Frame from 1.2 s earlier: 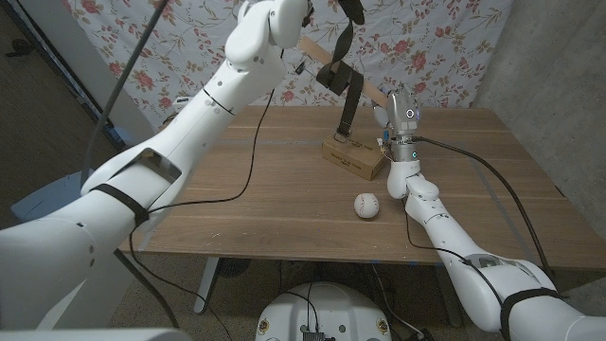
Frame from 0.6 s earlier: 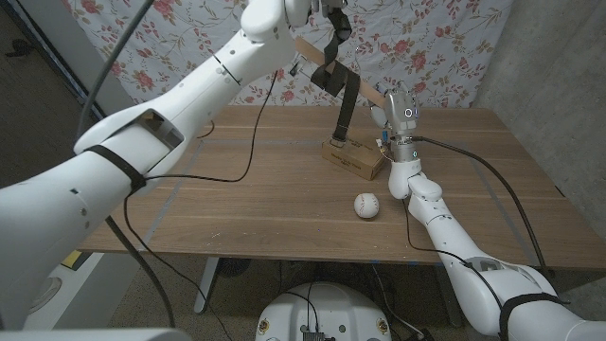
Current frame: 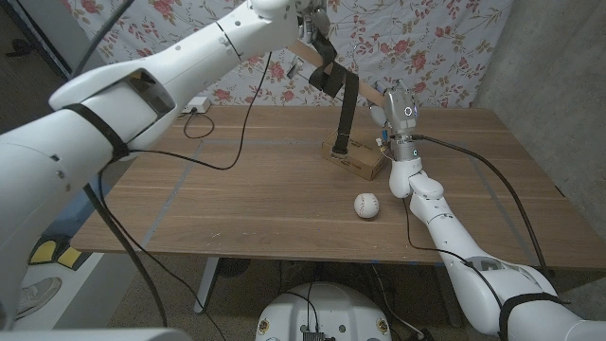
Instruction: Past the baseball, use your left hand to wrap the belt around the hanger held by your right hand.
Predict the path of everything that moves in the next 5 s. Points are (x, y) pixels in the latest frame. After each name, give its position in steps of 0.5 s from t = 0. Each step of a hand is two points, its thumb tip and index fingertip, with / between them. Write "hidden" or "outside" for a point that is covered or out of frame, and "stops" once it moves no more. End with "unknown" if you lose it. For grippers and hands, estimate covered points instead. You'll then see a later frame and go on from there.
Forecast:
black belt: (335, 84) (336, 93) (333, 100) (321, 112) (321, 112) (321, 112) (318, 109) (317, 106) (317, 111) (319, 120) (319, 131)
wooden clip hanger: (338, 79) (338, 84) (338, 93) (337, 95) (337, 95) (337, 95) (335, 92) (335, 90) (337, 95) (341, 104) (345, 114)
left hand: (315, 36)/(322, 37) (305, 59)/(315, 64) (303, 67)/(314, 76) (305, 57)/(316, 81) (313, 54)/(318, 72) (340, 51)/(328, 33) (355, 23)/(345, 0) (341, 0)/(310, 0) (331, 0)/(298, 0) stops
right hand: (371, 103)/(377, 86) (373, 103)/(378, 84) (375, 104)/(378, 85) (376, 104)/(378, 85) (377, 105)/(379, 85) (376, 105)/(379, 84) (374, 103)/(379, 83) (372, 102)/(381, 87) (370, 107)/(381, 92) (369, 114)/(382, 98) (371, 122)/(381, 106)

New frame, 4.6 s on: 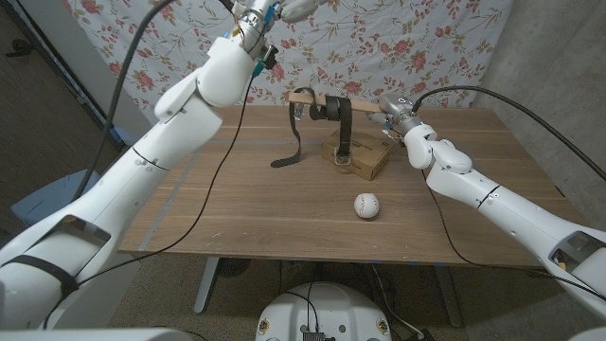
black belt: (319, 122) (319, 134) (318, 148) (318, 155) (319, 156) (319, 157) (318, 157) (312, 155) (307, 153) stops
wooden clip hanger: (342, 106) (346, 116) (352, 125) (356, 130) (358, 132) (359, 134) (358, 136) (354, 138) stops
left hand: (332, 0)/(301, 0) (334, 0)/(303, 0) (337, 0)/(306, 0) (341, 0)/(309, 0) (345, 0)/(314, 0) (349, 0)/(317, 0) (350, 0)/(319, 0) (347, 0)/(317, 0) (343, 0)/(315, 0) (336, 2)/(311, 0) (312, 14)/(291, 0)
right hand: (369, 116)/(382, 99) (371, 123)/(381, 108) (376, 130)/(385, 114) (380, 134)/(388, 119) (381, 136)/(389, 121) (380, 137)/(389, 122) (376, 140)/(389, 125) (368, 141)/(384, 127) (358, 132)/(374, 126) (355, 115)/(371, 113) (360, 106)/(365, 94)

